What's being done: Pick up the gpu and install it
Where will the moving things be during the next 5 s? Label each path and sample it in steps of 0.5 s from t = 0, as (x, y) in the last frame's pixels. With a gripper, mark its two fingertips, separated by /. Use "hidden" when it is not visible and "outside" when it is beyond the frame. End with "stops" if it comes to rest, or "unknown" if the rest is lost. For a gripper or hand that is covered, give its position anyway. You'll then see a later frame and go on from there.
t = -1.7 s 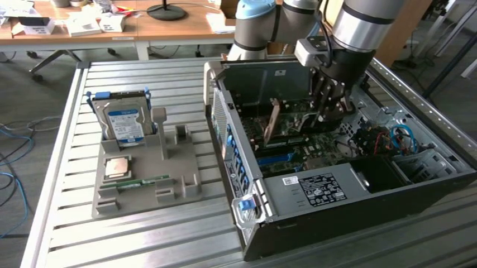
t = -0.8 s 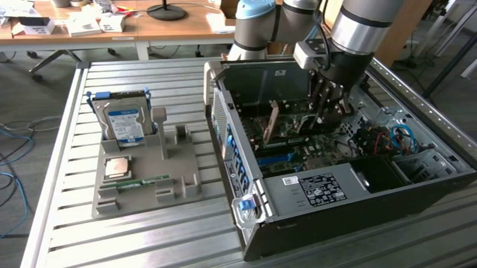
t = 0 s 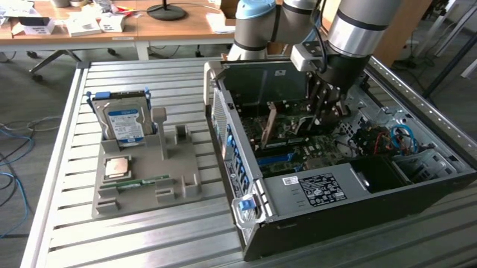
graphics card with metal bracket: (297, 127) (296, 127) (295, 128) (294, 129) (294, 130) (293, 131) (293, 132) (292, 133) stops
gripper: (310, 123)/(313, 128) (309, 123)/(312, 129) (307, 122)/(311, 128) (307, 124)/(310, 130) (306, 125)/(309, 131) (306, 126)/(309, 132) (305, 128)/(308, 134) (305, 129)/(308, 135) (303, 129)/(306, 135) stops

